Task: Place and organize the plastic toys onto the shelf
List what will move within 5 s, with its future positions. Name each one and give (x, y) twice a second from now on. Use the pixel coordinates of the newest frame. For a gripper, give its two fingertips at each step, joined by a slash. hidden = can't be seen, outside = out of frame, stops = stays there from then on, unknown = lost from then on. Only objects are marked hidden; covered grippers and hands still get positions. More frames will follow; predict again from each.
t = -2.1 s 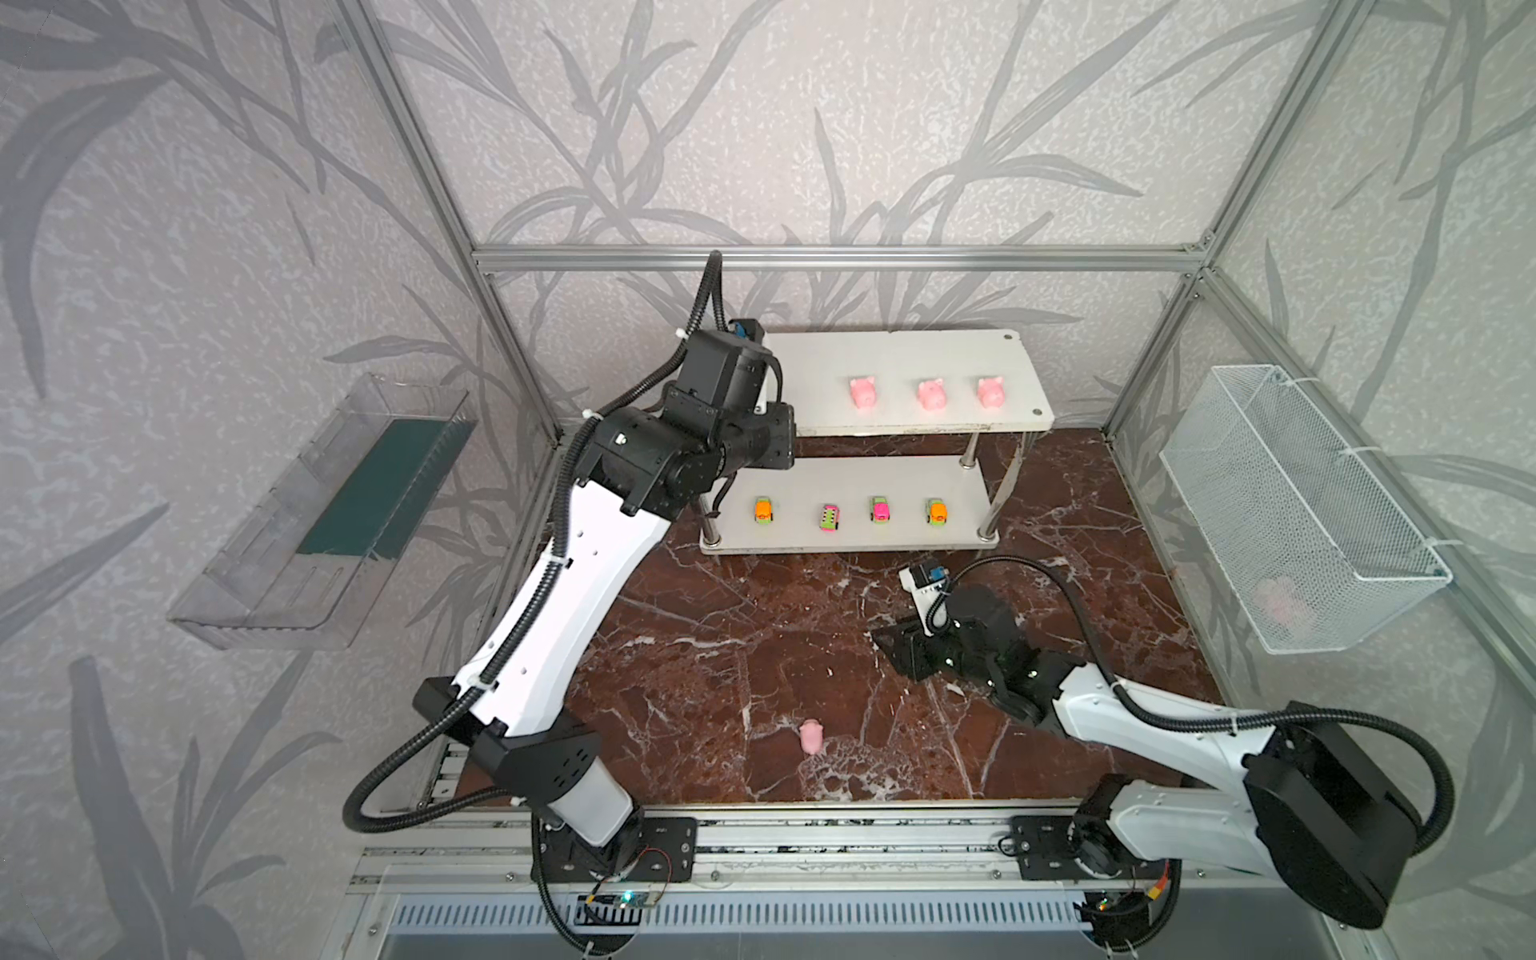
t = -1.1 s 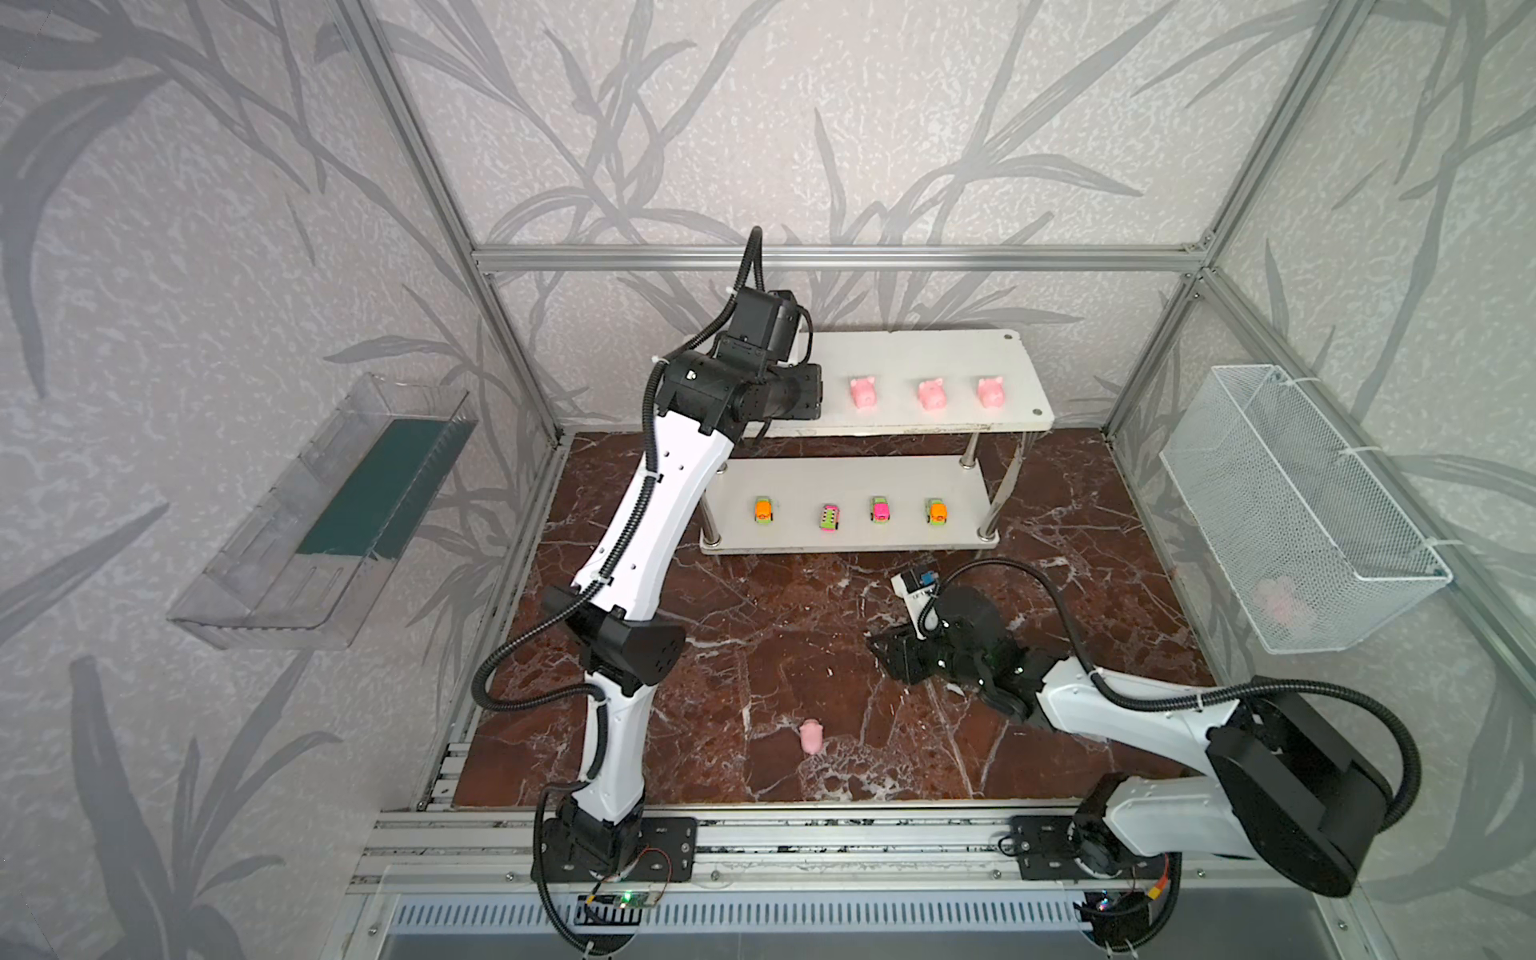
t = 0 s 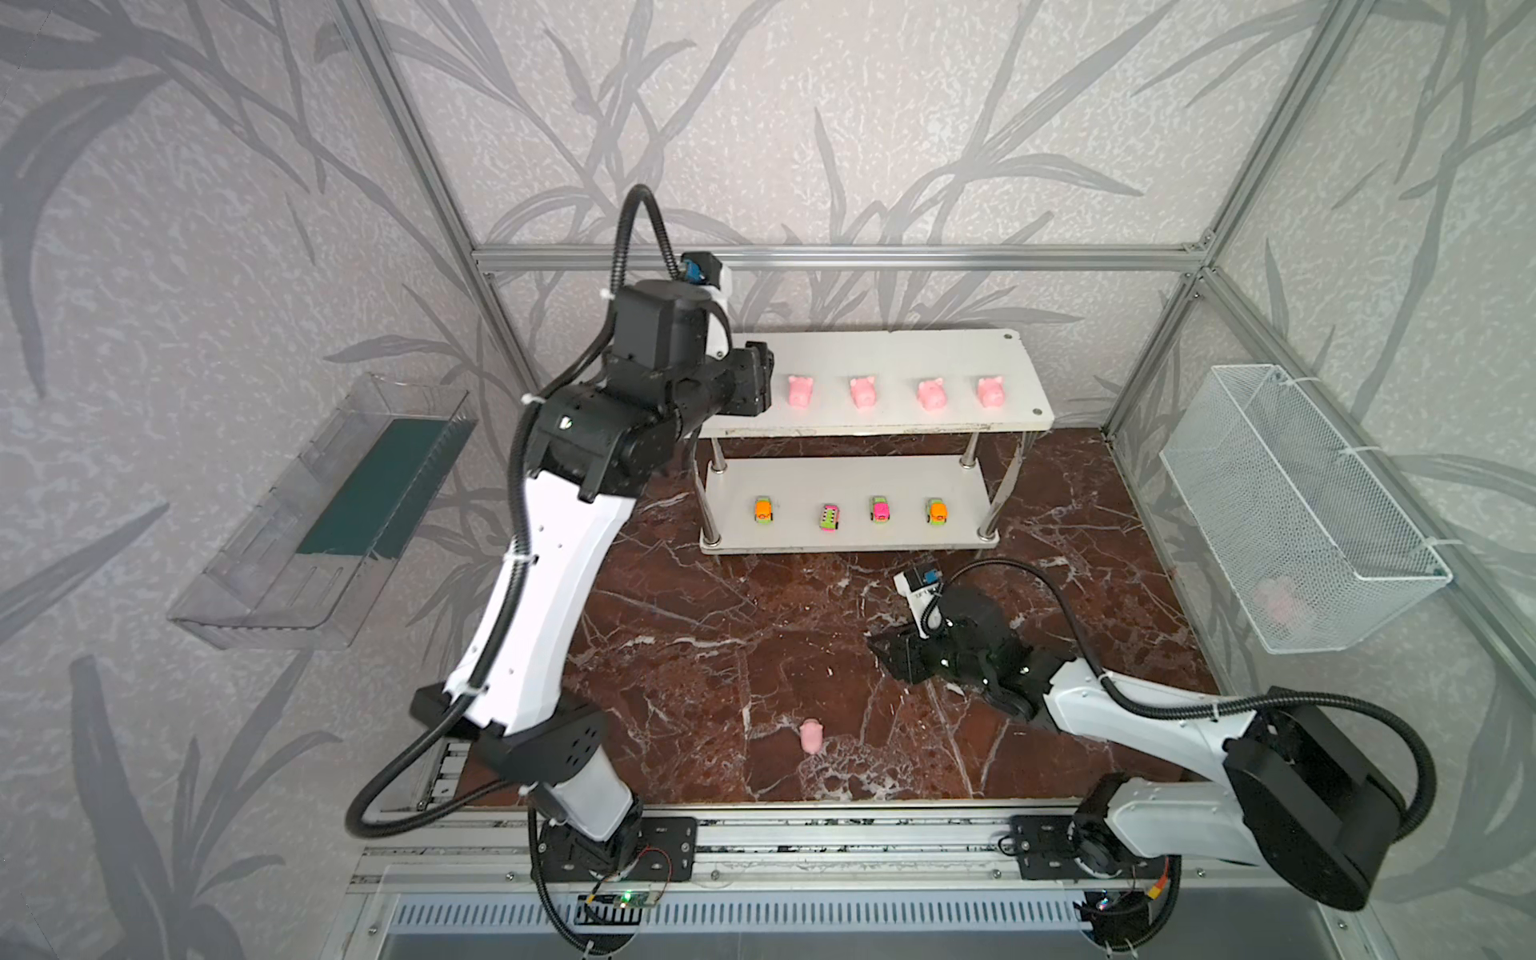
robot's left gripper: (726, 358)/(774, 361) (633, 537)/(681, 538) (721, 674)/(760, 677) (777, 705)/(819, 713) (787, 739)/(828, 751) (794, 737)/(825, 746) (796, 735)/(816, 741) (790, 706)/(808, 712) (736, 578)/(758, 582) (711, 446)/(734, 448) (717, 401)/(739, 403)
robot's right gripper: (868, 642)/(891, 634) (893, 635)/(918, 625) (898, 631)/(924, 622) (899, 632)/(925, 625) (905, 637)/(931, 630) (907, 636)/(933, 630) (907, 637)/(933, 632) (905, 637)/(930, 633) (902, 637)/(926, 632) (901, 642)/(926, 638) (899, 648)/(922, 644)

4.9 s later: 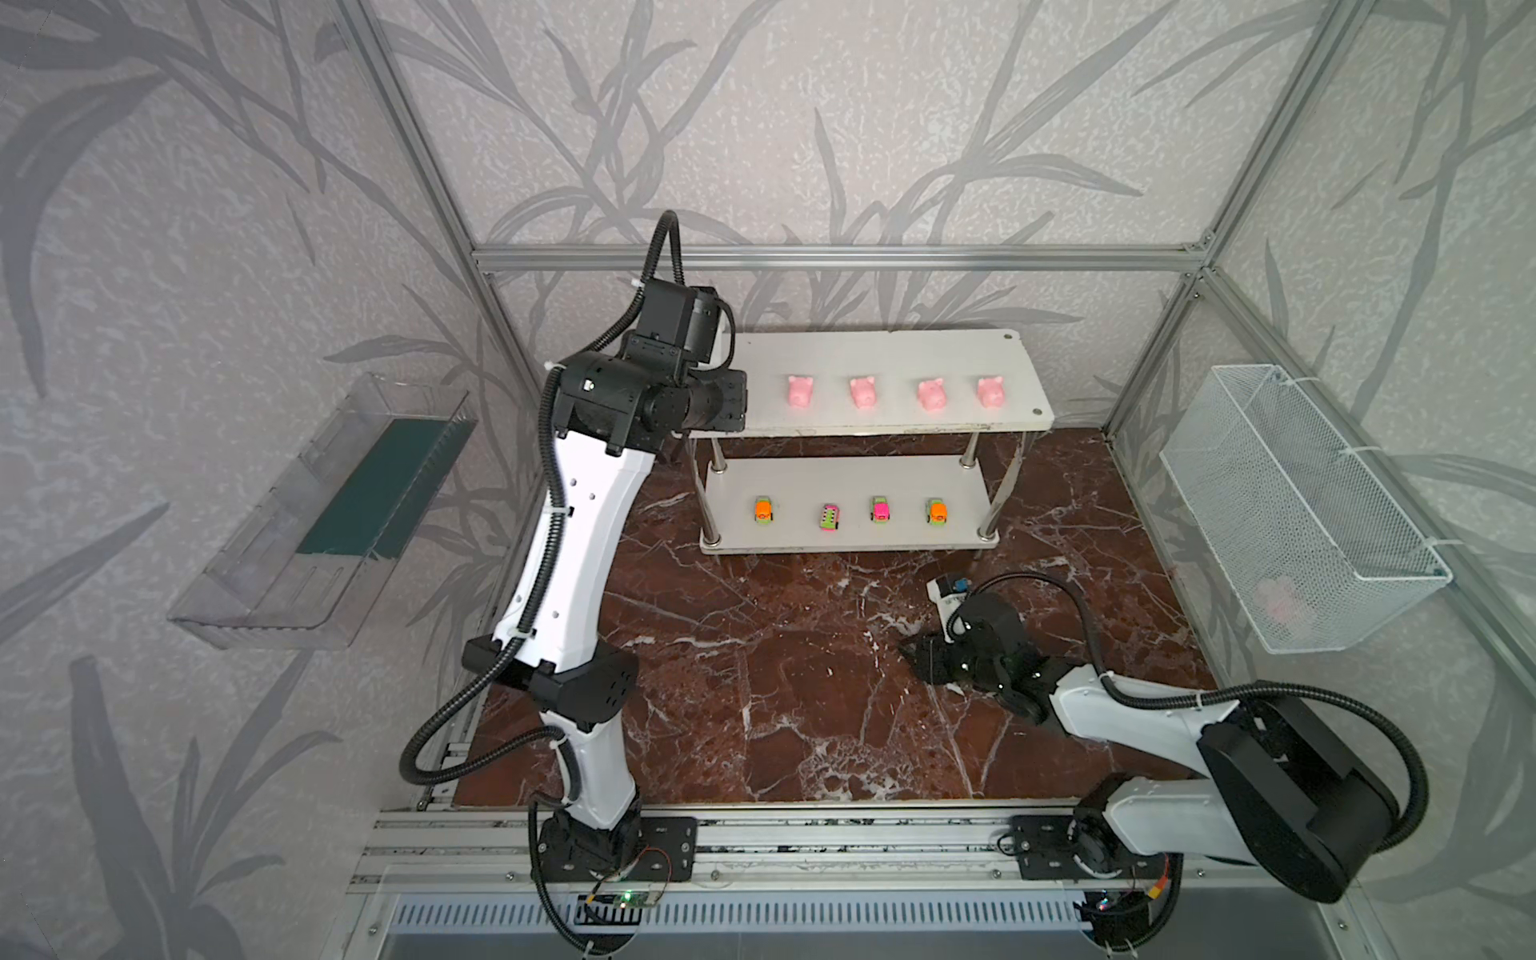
robot's left gripper: (713, 398)/(736, 400) (716, 398)/(737, 399) (715, 393)/(735, 394) (709, 389)/(744, 391) (692, 358)/(740, 360) (612, 388)/(671, 387) (582, 519)/(637, 507) (592, 559)/(643, 544) (582, 569)/(633, 554) (587, 567)/(641, 552) (587, 562)/(645, 546)
robot's right gripper: (899, 646)/(923, 642) (898, 651)/(922, 647) (895, 647)/(919, 644) (895, 649)/(919, 645) (897, 650)/(920, 646) (916, 627)/(940, 623) (939, 611)/(964, 607) (946, 600)/(972, 596) (962, 597)/(990, 594) (1000, 563)/(1030, 565) (1021, 567)/(1054, 568)

